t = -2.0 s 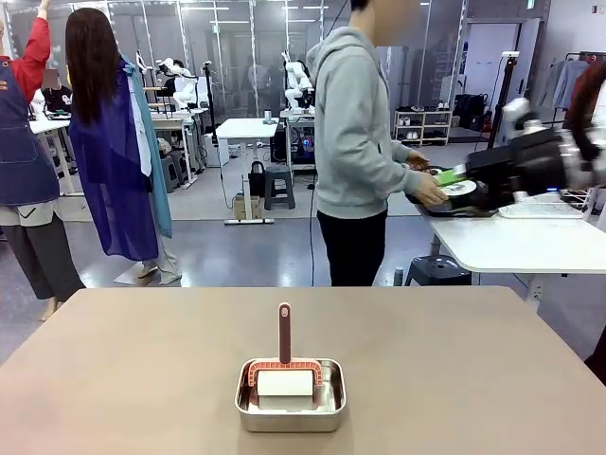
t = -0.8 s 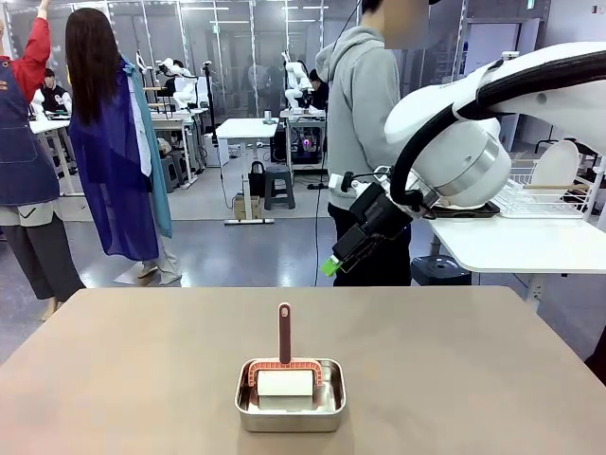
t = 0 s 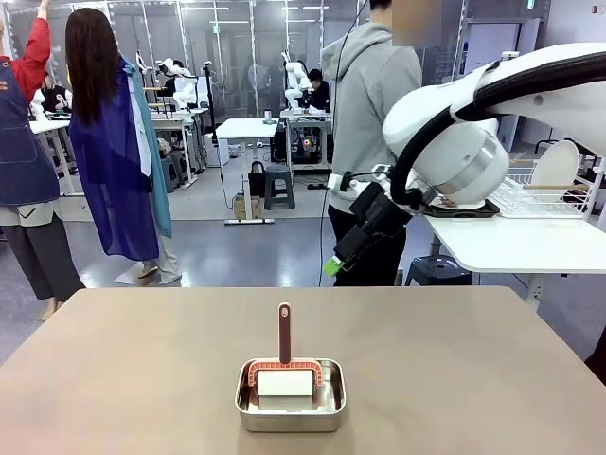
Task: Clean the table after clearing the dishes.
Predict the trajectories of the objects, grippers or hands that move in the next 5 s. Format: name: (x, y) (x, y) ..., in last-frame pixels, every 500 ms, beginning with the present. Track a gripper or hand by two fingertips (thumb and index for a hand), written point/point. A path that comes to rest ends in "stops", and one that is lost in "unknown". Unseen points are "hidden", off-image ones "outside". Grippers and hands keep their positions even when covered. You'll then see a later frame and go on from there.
pink lint roller: (285, 362) (285, 362) (285, 362) (285, 363) (285, 364) (285, 366) (287, 363) (294, 350) (325, 338) (370, 337) (375, 337)
wooden utensil: hidden hidden hidden hidden hidden hidden hidden (447, 197) (447, 197) (447, 192) (446, 167)
human hand (person's right) on the left: outside outside outside outside outside outside outside (476, 166)/(480, 173) (463, 181)/(458, 191) (449, 186)/(446, 193) (446, 161)/(449, 167)
robot's right gripper: (342, 268)/(326, 272) (298, 285)/(289, 298) (285, 306)/(278, 318) (288, 327)/(281, 340) (289, 333)/(282, 346) (286, 346)/(285, 348) (284, 345)/(283, 346) (287, 332)/(285, 335) (334, 304)/(328, 304) (398, 324)/(392, 320) (401, 325)/(395, 321)

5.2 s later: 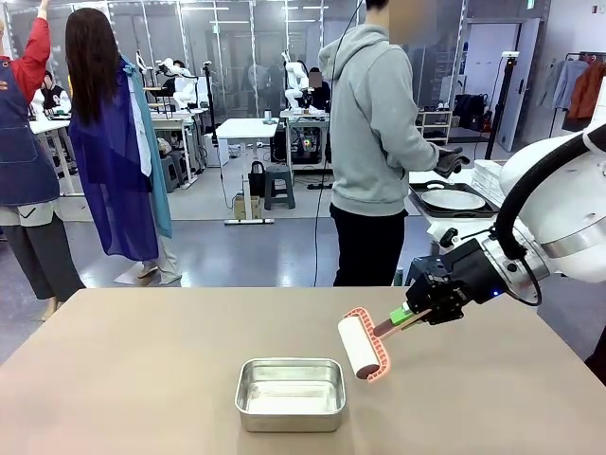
pink lint roller: (377, 337) (386, 332) (389, 331) (397, 336) (405, 342) (452, 345) (508, 341) (543, 318) (556, 297) (553, 302) (521, 301)
white plate: (453, 199) (453, 199) (453, 199) (453, 199) (453, 199) (453, 199) (451, 196) (447, 186) (450, 175) (452, 168) (457, 163)
dark gray dishcloth: (449, 163) (443, 159) (441, 155) (429, 157) (416, 159) (413, 161) hidden (441, 154) (447, 164) (444, 159) (452, 151)
wooden utensil: (446, 156) (446, 148) (445, 143) (474, 150) (503, 157) (509, 161) stops
human hand (person's right) on the left: (445, 151)/(450, 156) (443, 144)/(448, 150) (437, 142)/(441, 148) (466, 147)/(467, 156) (494, 152)/(494, 164) (487, 172)/(484, 184) (465, 196)/(460, 204) (454, 182)/(452, 190) (445, 168)/(444, 177) (444, 162)/(444, 172) (437, 157)/(437, 167)
human hand (person's left) on the right: (460, 151)/(469, 160) (456, 143)/(464, 154) (450, 143)/(457, 153) outside outside outside outside outside (444, 159)/(454, 165) outside (445, 149)/(452, 151)
robot's right gripper: (399, 326)/(394, 321) (407, 325)/(402, 320) (410, 322)/(406, 316) (399, 335)/(394, 329) (413, 335)/(408, 329) (473, 334)/(466, 328) (532, 329)/(524, 325) (557, 296)/(547, 292) (574, 280)/(563, 277) stops

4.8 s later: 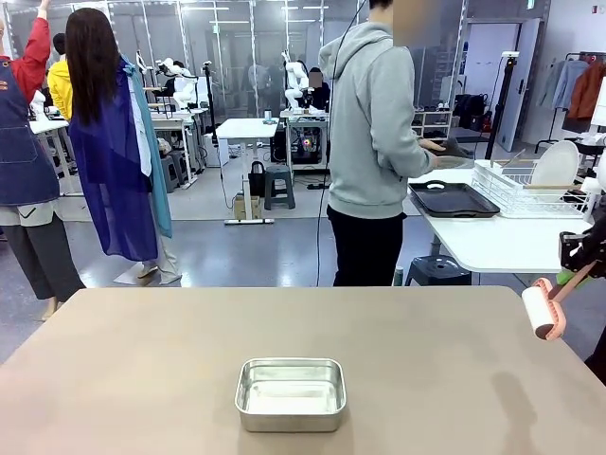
pink lint roller: (553, 300) (474, 302) (395, 304) (316, 305) (294, 342) (294, 341) (305, 350) (299, 365) stops
white plate: (442, 162) (479, 164) (515, 167) (552, 169) (544, 171) (538, 170) stops
dark gray dishcloth: (452, 151) hidden hidden hidden hidden hidden hidden hidden hidden (431, 177) (431, 177)
human hand (person's right) on the left: (437, 157)/(437, 167) outside outside outside (544, 142)/(549, 152) (554, 154)/(551, 165) outside (453, 215)/(447, 226) (385, 229)/(377, 236) (401, 221)/(394, 231) (391, 225)/(384, 235)
robot's right gripper: (571, 283)/(560, 280) (567, 280)/(557, 277) (428, 240)/(420, 243) (322, 279)/(319, 286) (289, 316)/(288, 324) (292, 315)/(291, 323) (304, 328)/(305, 334) (300, 337)/(302, 343) (294, 336)/(297, 346) (291, 326)/(295, 342) (295, 312)/(297, 331)

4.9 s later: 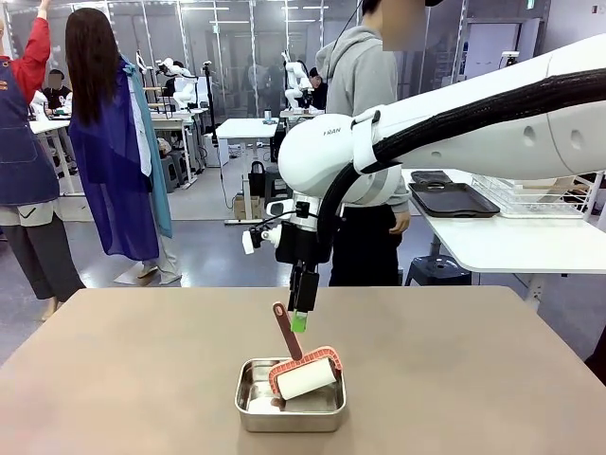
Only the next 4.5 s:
pink lint roller: (300, 360) (303, 374) stops
human hand (person's right) on the left: (398, 223)/(390, 233) (366, 234)/(359, 243) (271, 256)/(267, 266) (244, 264)/(242, 275) (255, 266)/(254, 276) (240, 273)/(238, 283) (229, 279)/(226, 289) (232, 279)/(229, 289) (235, 279)/(232, 289) (238, 279)/(234, 289)
human hand (person's left) on the right: outside (390, 219)/(391, 227) (362, 242)/(363, 251) (347, 264)/(349, 273) (344, 277)/(347, 285) (339, 280)/(342, 288) stops
robot's right gripper: (294, 313)/(296, 332) (300, 313)/(301, 332) (299, 312)/(300, 331) (299, 312)/(300, 331) (299, 312)/(300, 330) (312, 302)/(310, 310) (449, 263)/(457, 236) (565, 281)/(586, 241) outside outside

